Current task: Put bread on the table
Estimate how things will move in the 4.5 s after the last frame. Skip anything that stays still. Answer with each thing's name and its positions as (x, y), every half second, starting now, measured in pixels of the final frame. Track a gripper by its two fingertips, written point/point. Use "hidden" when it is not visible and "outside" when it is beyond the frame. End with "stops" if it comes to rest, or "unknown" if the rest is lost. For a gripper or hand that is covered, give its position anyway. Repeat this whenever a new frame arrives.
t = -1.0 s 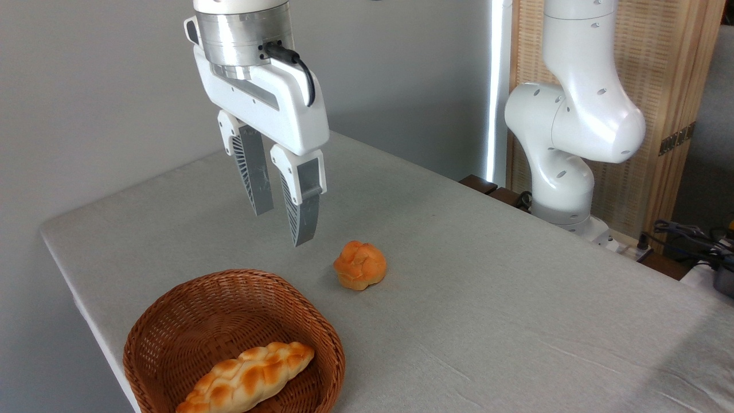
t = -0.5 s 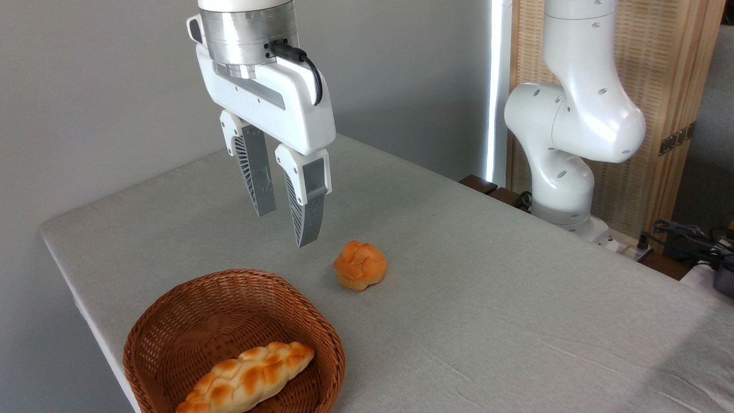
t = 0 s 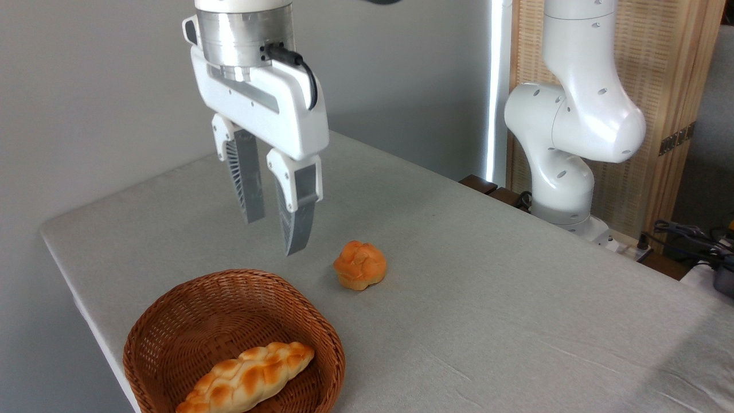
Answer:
long braided bread: (245, 377) (245, 377) (245, 377) (241, 375) (237, 375) (236, 376) (259, 342) (314, 297) (360, 311) (406, 325)
robot gripper: (256, 220)/(296, 252) (247, 288)/(290, 317) (239, 356)/(283, 382) (237, 357)/(288, 380) (234, 359)/(279, 385) (238, 360)/(271, 379) (270, 329)/(284, 337) (322, 280)/(337, 291) (352, 282)/(378, 301) (381, 284)/(419, 310)

